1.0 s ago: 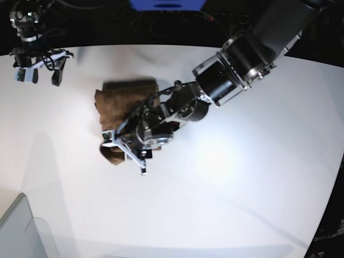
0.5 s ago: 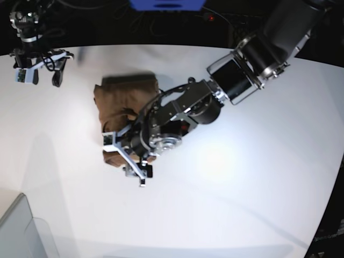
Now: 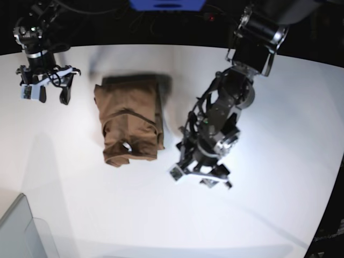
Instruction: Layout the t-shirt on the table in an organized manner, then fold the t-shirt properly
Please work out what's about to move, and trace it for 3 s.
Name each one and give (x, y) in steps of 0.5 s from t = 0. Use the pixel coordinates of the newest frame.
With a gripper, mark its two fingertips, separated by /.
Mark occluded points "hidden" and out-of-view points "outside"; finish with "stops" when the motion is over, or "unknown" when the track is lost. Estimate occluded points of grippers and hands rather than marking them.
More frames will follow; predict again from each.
robot's left gripper: (196, 179)/(184, 161) (223, 111)/(222, 110) (171, 89)/(171, 89) (192, 90)/(192, 90) (203, 30)/(202, 30) (220, 0)/(220, 0) (221, 19)/(220, 19)
robot's right gripper: (66, 99)/(47, 98) (86, 95)/(85, 95) (92, 91)/(91, 91) (77, 77)/(76, 77) (42, 28)/(41, 27) (90, 14)/(89, 14) (128, 11)/(128, 11)

